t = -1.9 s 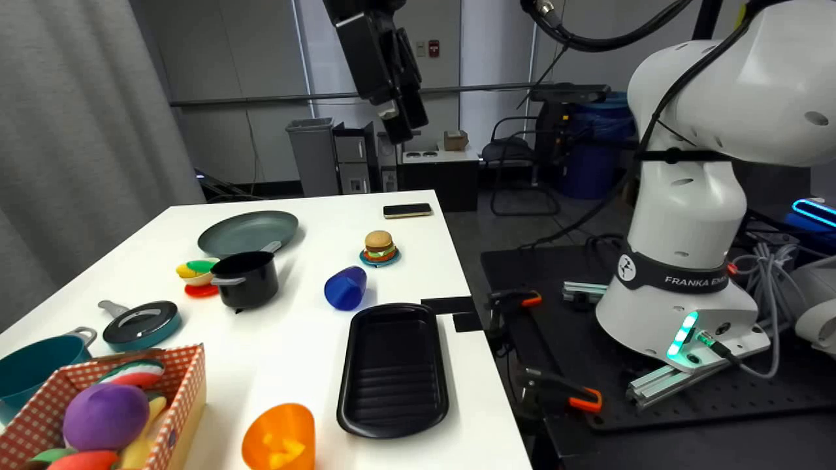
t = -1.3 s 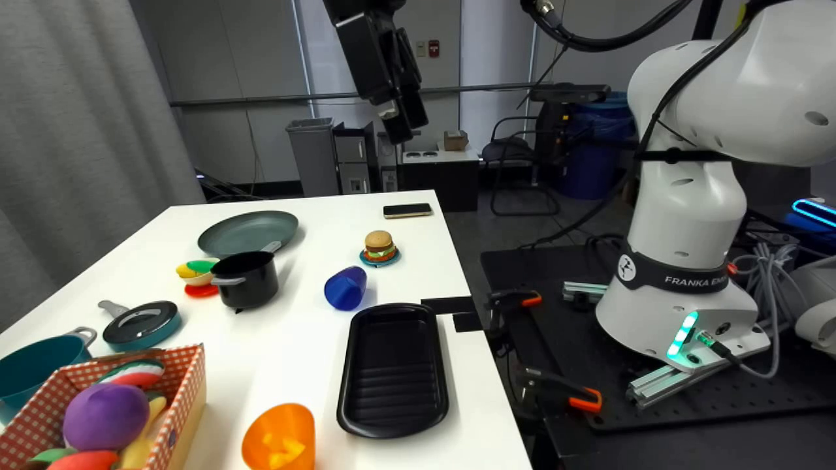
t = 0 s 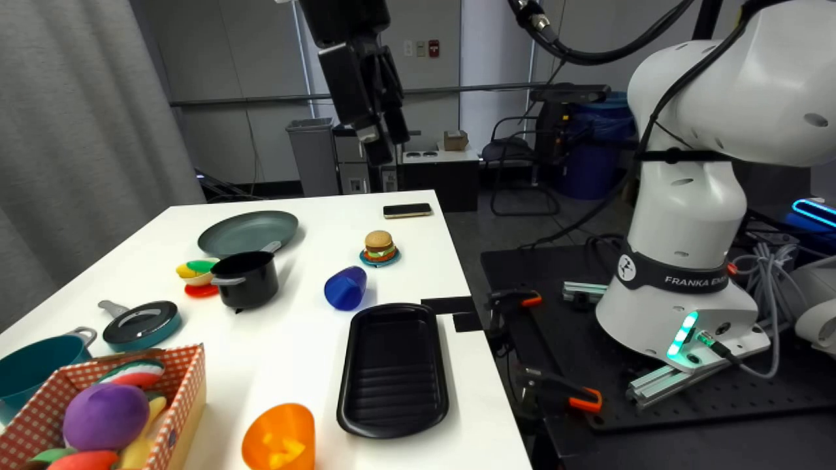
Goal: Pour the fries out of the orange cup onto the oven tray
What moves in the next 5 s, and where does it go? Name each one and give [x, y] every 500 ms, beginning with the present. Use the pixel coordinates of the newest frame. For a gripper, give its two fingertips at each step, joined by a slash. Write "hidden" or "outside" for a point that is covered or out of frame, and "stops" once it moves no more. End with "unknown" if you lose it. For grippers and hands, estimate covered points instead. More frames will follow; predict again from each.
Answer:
gripper: [401, 142]/[384, 162] [374, 183]/[362, 218] [341, 226]/[333, 272] [300, 264]/[286, 318] [281, 305]/[266, 368] [284, 328]/[272, 395] [286, 327]/[274, 393] [289, 341]/[281, 411] [291, 375]/[289, 454] [274, 398]/outside [278, 417]/outside

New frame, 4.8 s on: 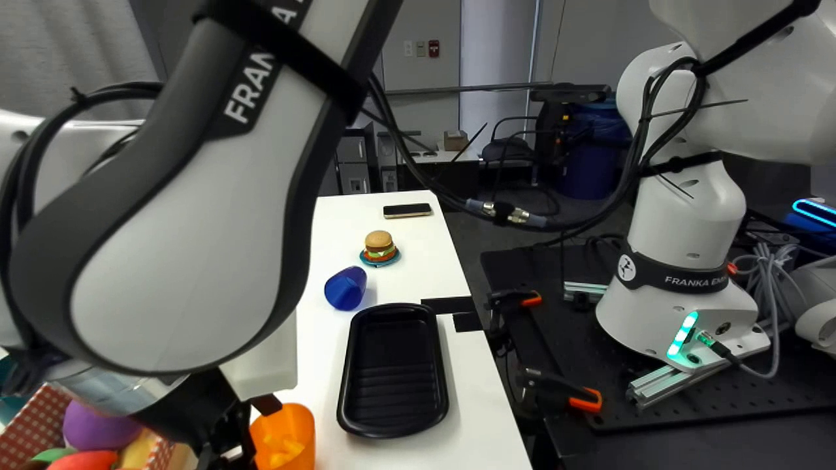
orange plastic cup: [280, 443] [280, 443] [280, 443] [280, 447] [281, 458] [293, 433] [305, 408] [323, 383] [337, 367] [338, 374] [348, 372]
gripper: [274, 411]/outside [282, 423]/outside [286, 436]/outside outside outside outside [301, 429]/[300, 434] [325, 395]/[324, 400] [340, 376]/[340, 380] [342, 385]/[343, 389] [351, 365]/[351, 368]

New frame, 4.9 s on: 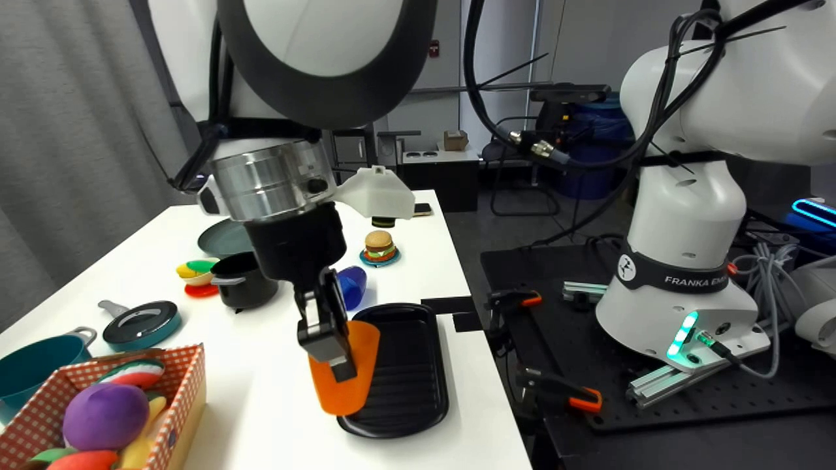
orange plastic cup: [342, 368] [364, 382] [377, 362] [389, 340] [401, 320] [407, 311] [405, 302] [400, 292] [398, 272] [398, 260] [396, 245]
yellow toy fries: hidden hidden hidden hidden hidden hidden hidden hidden hidden [376, 303] [398, 381]
gripper: [348, 371]/[348, 375] [371, 374]/[372, 377] [403, 361]/[404, 362] [401, 319]/[403, 319] [416, 291]/[417, 289] [417, 279]/[419, 276] [414, 265]/[415, 261] [409, 254]/[409, 249] [407, 234]/[408, 229] [406, 222]/[407, 216] [404, 210]/[405, 204]

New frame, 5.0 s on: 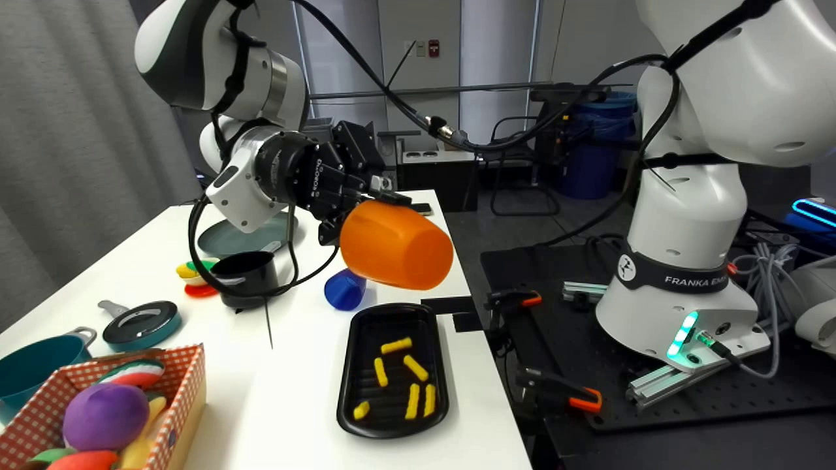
orange plastic cup: [396, 245] [384, 255] [358, 282] [328, 310] [311, 320] [304, 317] [297, 315] [284, 324] [270, 334] [259, 323] [263, 320]
gripper: [404, 210]/[405, 204] [400, 211]/[401, 205] [369, 247]/[370, 242] [335, 281]/[336, 277] [320, 294]/[321, 291] [314, 292]/[314, 289] [308, 294]/[308, 293] [300, 310]/[300, 310] [277, 329]/[277, 331] [264, 324]/[264, 327] [268, 323]/[268, 326]

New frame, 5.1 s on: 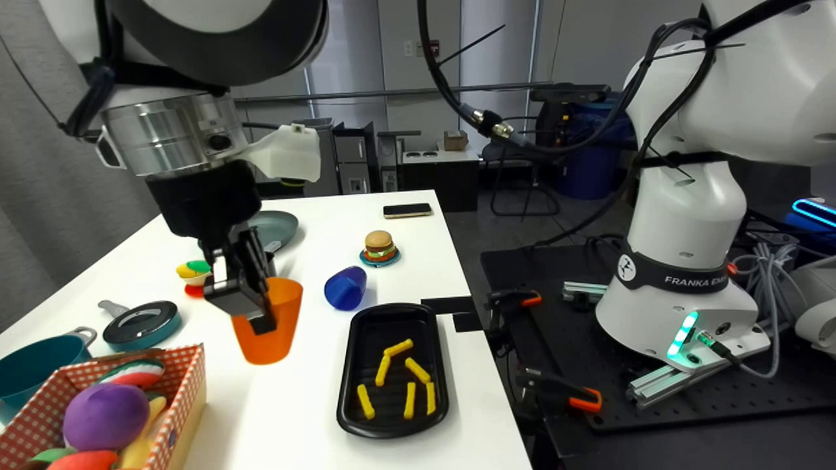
orange plastic cup: [264, 320] [253, 324] [243, 328] [247, 333] [253, 336] [254, 338] [254, 343] [261, 346] [266, 346] stops
gripper: [268, 324]/[268, 327] [252, 333]/[251, 336] [241, 335]/[240, 338] [243, 342]/[242, 345] [252, 342]/[251, 345] [252, 346]/[251, 349] [249, 353]/[248, 356] [259, 354]/[258, 357] [264, 354]/[263, 357] [265, 357]/[263, 360] [267, 359]/[264, 365]

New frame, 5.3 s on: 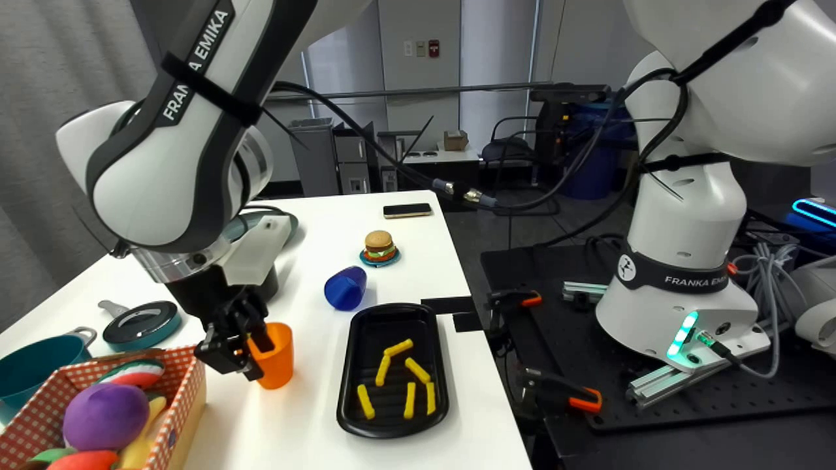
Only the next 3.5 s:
gripper: [269, 350]/[259, 374] [267, 335]/[247, 382] [258, 331]/[237, 377] [269, 315]/[249, 362] [304, 297]/[291, 342] [331, 284]/[325, 328] [354, 273]/[352, 316] [370, 266]/[371, 308]

